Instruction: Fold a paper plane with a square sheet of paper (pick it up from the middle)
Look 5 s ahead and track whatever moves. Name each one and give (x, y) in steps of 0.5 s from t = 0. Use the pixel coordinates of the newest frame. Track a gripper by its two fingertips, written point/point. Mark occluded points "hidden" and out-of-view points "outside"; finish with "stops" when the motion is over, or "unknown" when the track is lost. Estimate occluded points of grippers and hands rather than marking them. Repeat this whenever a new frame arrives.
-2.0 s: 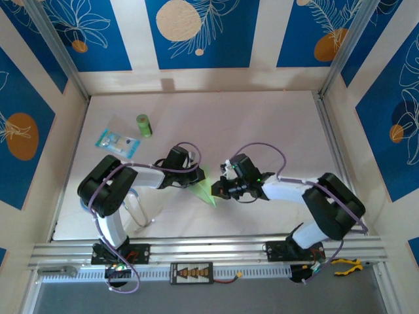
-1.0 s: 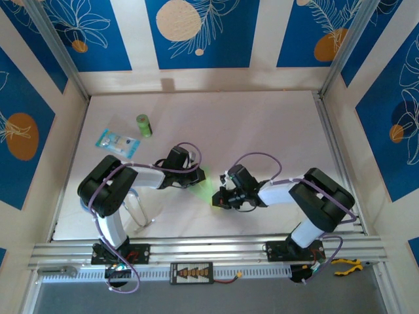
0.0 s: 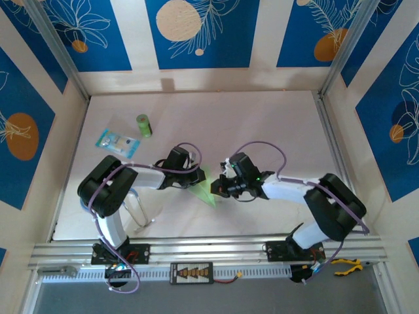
robot's left gripper: (204, 178)/(205, 178) (204, 178)/(205, 178) (203, 178)/(204, 178) (203, 179)/(203, 179) (205, 188)/(205, 188) (205, 188)/(205, 188) (204, 184)/(204, 184) (202, 180)/(202, 180) (197, 172)/(197, 172) (190, 164)/(190, 164) (186, 156)/(186, 156)

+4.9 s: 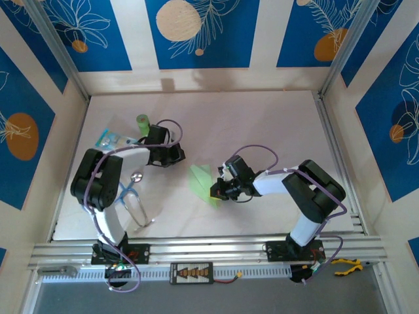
robot's left gripper: (184, 158)/(185, 158) (198, 171)/(199, 171) (200, 176)/(200, 176) stops
robot's right gripper: (211, 196)/(211, 196) (211, 196)/(211, 196) (211, 196)/(211, 196) (213, 196)/(213, 196) (203, 188)/(203, 188) (211, 202)/(211, 202) (220, 208)/(220, 208) (216, 198)/(217, 198) (210, 204)/(211, 204) (218, 209)/(220, 210) (219, 203)/(225, 205)

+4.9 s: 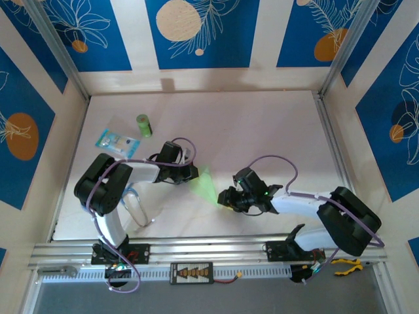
light green folded paper: (204, 184) (204, 184) (204, 184) (203, 184) (203, 184) (210, 180) (226, 171) (243, 162) (239, 162) (221, 169) (215, 172)
robot's left gripper: (198, 176)/(198, 176) (198, 176)/(198, 176) (198, 176)/(198, 176) (197, 175)/(197, 175) (197, 175)/(197, 175) (195, 176)/(196, 175) (189, 162)/(194, 160) (161, 162)/(170, 160) (142, 166)/(155, 162) (135, 168)/(150, 164) (148, 168)/(170, 165)
robot's right gripper: (219, 201)/(225, 204) (218, 204)/(222, 206) (215, 202)/(219, 204) (215, 200)/(219, 203) (214, 199)/(218, 202) (216, 199)/(217, 200) (224, 191)/(225, 191) (248, 172)/(248, 172) (246, 175)/(246, 175) (216, 194)/(224, 188) (222, 181)/(225, 182)

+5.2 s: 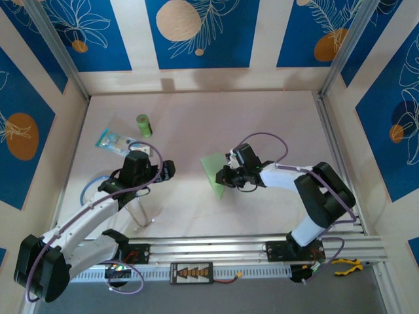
light green folded paper: (215, 172) (215, 174) (215, 180) stops
robot's left gripper: (148, 169)/(170, 165) (156, 168)/(174, 166) (190, 172)/(194, 170) (203, 171)/(206, 170) (206, 175)/(208, 175) (209, 171)/(211, 170) (210, 176)/(210, 176) stops
robot's right gripper: (216, 181)/(218, 181) (213, 187)/(215, 188) (211, 191)/(212, 192) (212, 193)/(213, 194) (212, 194)/(213, 194) (212, 194)/(213, 194) (209, 193)/(211, 195) (214, 187)/(218, 190) (231, 182)/(236, 185) (226, 180)/(230, 184) (225, 173)/(230, 176)

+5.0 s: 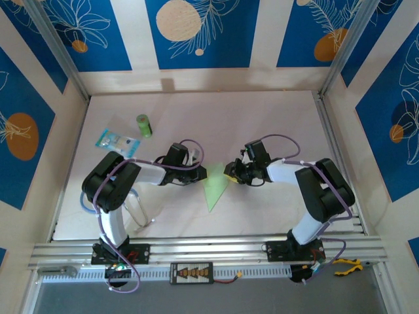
robot's left gripper: (207, 176)/(207, 176) (207, 176)/(207, 176) (207, 176)/(207, 176) (206, 177)/(207, 176) (205, 176)/(206, 175) (202, 171)/(206, 171) (208, 192)/(214, 198) (207, 194)/(214, 202) (207, 194)/(211, 199) (207, 193)/(209, 197) (208, 194)/(209, 195)
robot's right gripper: (225, 173)/(230, 176) (222, 174)/(227, 177) (220, 179)/(224, 182) (218, 173)/(221, 175) (220, 178)/(221, 179) (225, 181)/(226, 181) (228, 177)/(228, 178) stops

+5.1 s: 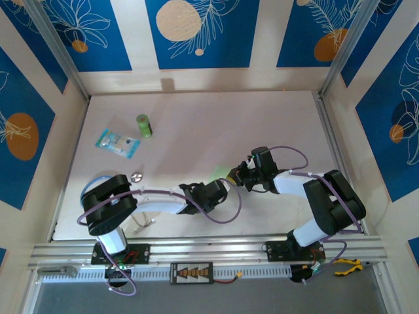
robot's left gripper: (208, 194)/(209, 195) (208, 192)/(210, 195) (209, 192)/(212, 196) (209, 193)/(212, 198) (208, 193)/(212, 197) (209, 193)/(211, 196) (209, 193)/(211, 195) (210, 195)/(211, 195) (213, 192)/(213, 192) (217, 194)/(217, 194) (220, 195)/(220, 195)
robot's right gripper: (228, 176)/(228, 177) (229, 178)/(229, 178) (229, 178)/(229, 178) (229, 178)/(230, 178) (229, 178)/(230, 178) (229, 178)/(230, 178) (230, 177)/(230, 178) (230, 176)/(233, 180) (238, 170)/(245, 177) (240, 176)/(247, 183) (235, 179)/(241, 185)

